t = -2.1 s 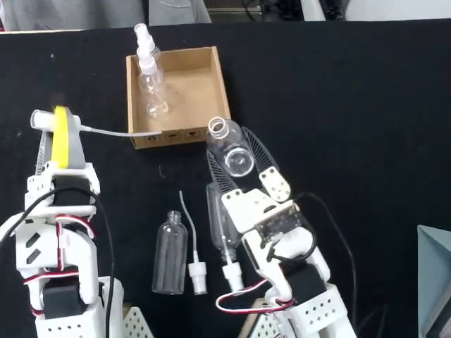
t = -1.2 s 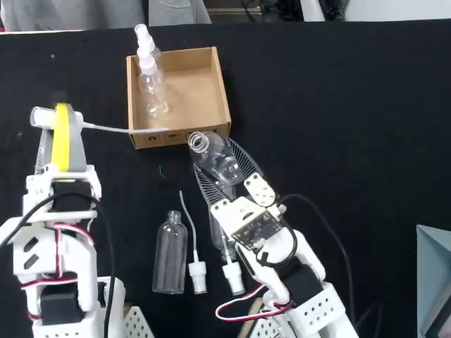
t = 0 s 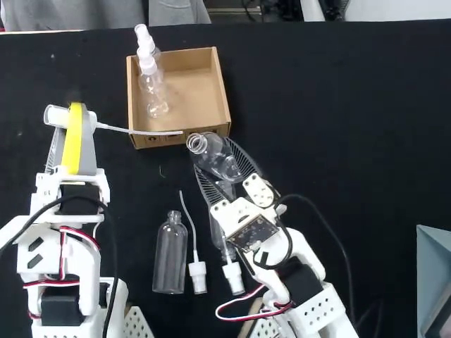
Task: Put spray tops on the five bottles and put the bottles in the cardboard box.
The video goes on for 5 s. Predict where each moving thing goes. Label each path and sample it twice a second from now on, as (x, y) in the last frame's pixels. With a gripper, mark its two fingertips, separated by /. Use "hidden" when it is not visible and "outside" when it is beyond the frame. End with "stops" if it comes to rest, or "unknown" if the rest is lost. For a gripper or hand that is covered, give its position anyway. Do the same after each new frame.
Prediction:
white spray top with tube: (99, 125) (102, 125) (99, 124) (100, 125) (108, 128) (108, 129) (113, 133) (115, 128) (144, 136) (168, 142) (179, 146)
left gripper: (76, 99)/(65, 109) (79, 99)/(68, 109) (74, 99)/(62, 109) (76, 99)/(64, 110) (87, 101)/(73, 111) (86, 102)/(73, 113) (91, 105)/(78, 115) (94, 101)/(80, 112) (130, 109)/(114, 118) (160, 117)/(140, 127) (178, 125)/(155, 134)

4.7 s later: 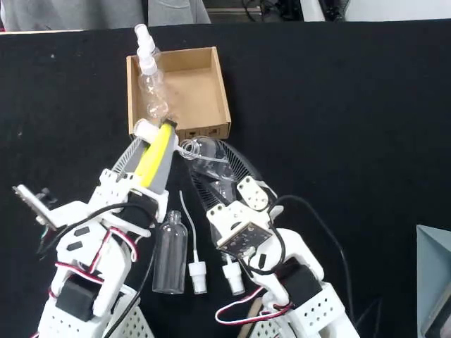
white spray top with tube: (175, 144) (181, 146) (186, 148) (190, 150) (189, 150) (181, 150) (180, 151) (178, 153) (170, 158) (164, 163) (165, 163)
clear plastic bottle: (210, 159) (210, 159) (210, 159) (210, 159) (210, 159) (210, 159) (210, 159) (208, 160) (201, 165) (196, 169) (196, 169)
left gripper: (171, 121)/(149, 131) (184, 128)/(159, 136) (197, 136)/(168, 141) (206, 141)/(175, 144) (202, 139)/(170, 141) (188, 133)/(154, 136) (174, 126)/(140, 132) (164, 121)/(131, 129) (166, 121)/(134, 130) (171, 121)/(139, 129) (176, 122)/(144, 128)
right gripper: (189, 168)/(218, 140) (189, 168)/(218, 140) (189, 168)/(218, 140) (189, 168)/(218, 140) (189, 168)/(218, 140) (189, 168)/(217, 140) (189, 168)/(217, 140) (187, 171)/(214, 141) (182, 178)/(206, 145) (177, 184)/(199, 149) (177, 183)/(199, 150)

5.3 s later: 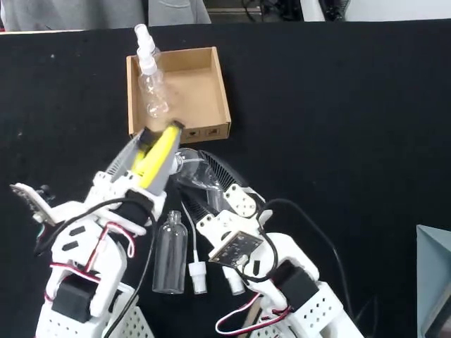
white spray top with tube: (166, 163) (167, 164) (169, 161) (175, 156) (175, 156) (183, 155) (197, 168) (197, 172) (197, 176) stops
clear plastic bottle: (197, 169) (197, 169) (198, 169) (195, 168) (195, 168) (197, 165) (195, 159) (191, 158) stops
left gripper: (178, 123)/(147, 127) (138, 108)/(106, 121) (100, 100)/(74, 121) (106, 103)/(80, 125) (154, 117)/(123, 130) (174, 125)/(142, 133) (187, 136)/(153, 138) (178, 131)/(145, 137) (166, 126)/(133, 135) (142, 120)/(106, 132) (122, 137)/(91, 153)
right gripper: (177, 183)/(199, 150) (176, 183)/(199, 150) (174, 181)/(200, 149) (172, 176)/(202, 145) (173, 176)/(202, 145) (177, 176)/(204, 143) (178, 176)/(204, 143) (176, 176)/(203, 144) (174, 175)/(202, 144) stops

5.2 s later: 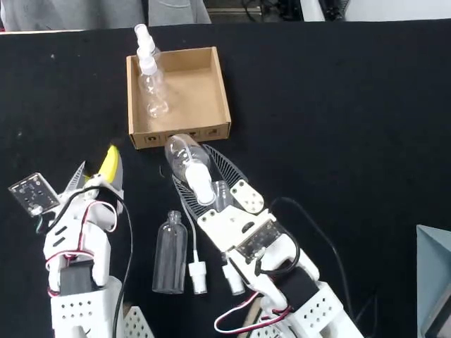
white spray top with tube: (197, 176) (202, 173) (203, 174) (200, 164) (187, 144) (170, 120) (156, 99) (156, 87) (152, 81) (152, 88) (151, 93)
clear plastic bottle: (187, 158) (193, 154) (196, 159) (195, 153) (187, 142) (173, 127) (161, 111) (161, 100) (156, 95) (155, 103) (154, 109)
left gripper: (114, 143)/(85, 161) (114, 150)/(85, 168) (109, 151)/(82, 169) stops
right gripper: (172, 175)/(202, 144) (177, 170)/(208, 141) (180, 173)/(211, 144) (177, 166)/(209, 137) (168, 153)/(200, 124) (155, 136)/(187, 109) (145, 118)/(176, 96) (147, 105)/(177, 87) (142, 101)/(172, 83) (142, 108)/(172, 90) (142, 114)/(171, 96)

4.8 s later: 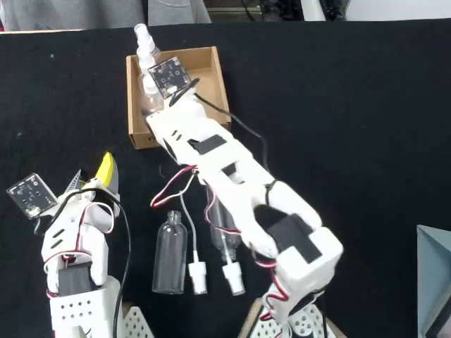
white spray top with tube: (151, 92) (151, 95) (157, 95) (160, 94) stops
clear plastic bottle: (154, 108) (154, 111) (160, 111) (163, 111) stops
right gripper: (142, 113)/(171, 95) (142, 115)/(171, 98) (146, 112)/(180, 96) (148, 113)/(186, 95) (149, 115)/(191, 94) (151, 117)/(194, 95) (155, 127)/(196, 102) (163, 134)/(202, 107) (171, 140)/(209, 114) (183, 155)/(220, 130) (192, 174)/(228, 152)

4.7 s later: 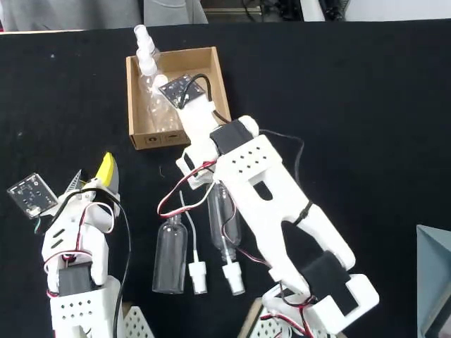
clear plastic bottle: (224, 219) (224, 219) (224, 219) (230, 212) (242, 199) (261, 194) (279, 188) (296, 182) (305, 173) (312, 167) (314, 172)
right gripper: (187, 161)/(224, 136) (195, 183)/(231, 163) (203, 205)/(238, 191) (215, 205)/(247, 201) (229, 191)/(259, 200) (252, 183)/(275, 198) (275, 176)/(292, 196) (295, 167)/(308, 192) (301, 156)/(321, 179) (305, 149)/(332, 168) (304, 158)/(333, 167)

